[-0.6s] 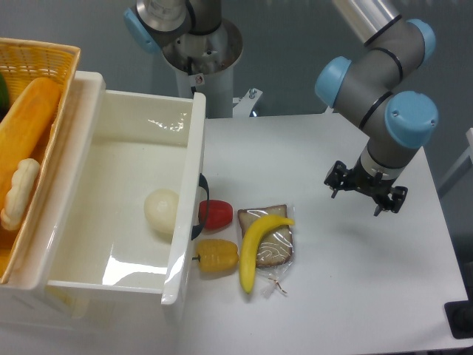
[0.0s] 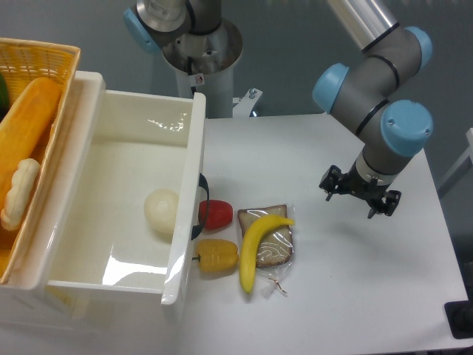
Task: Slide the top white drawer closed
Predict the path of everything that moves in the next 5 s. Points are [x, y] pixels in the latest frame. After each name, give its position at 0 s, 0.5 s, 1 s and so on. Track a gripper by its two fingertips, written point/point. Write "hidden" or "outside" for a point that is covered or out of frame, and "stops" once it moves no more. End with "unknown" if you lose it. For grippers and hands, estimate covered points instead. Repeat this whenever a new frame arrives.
white drawer with black handle: [130, 195] [130, 195] [130, 195] [130, 195] [130, 195] [129, 194] [126, 194] [121, 193] [110, 192] [99, 191] [89, 191]
round cream-colored ball: [163, 212] [163, 212] [163, 212] [163, 212] [163, 212] [162, 211] [159, 210] [152, 208] [131, 206] [119, 205] hidden
gripper: [368, 213]/[330, 197] [347, 216]/[308, 205] [330, 227]/[292, 221] [303, 232]/[290, 231] [270, 230]/[264, 230] [226, 215]/[220, 214] [216, 211]/[210, 209] [204, 204]/[198, 203] [182, 201]/[175, 199] [156, 202]/[149, 200] [127, 200]/[120, 198]

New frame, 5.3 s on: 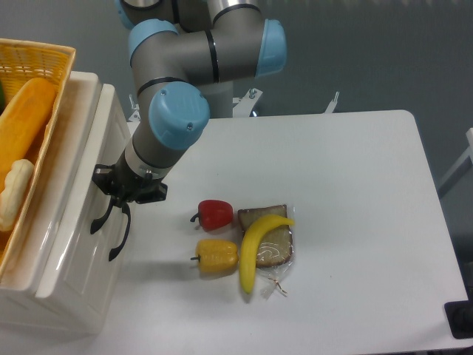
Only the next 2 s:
gripper: [120, 201]/[114, 199] [123, 209]/[113, 206] [198, 216]/[160, 209] [286, 201]/[243, 198] [369, 171]/[327, 168]

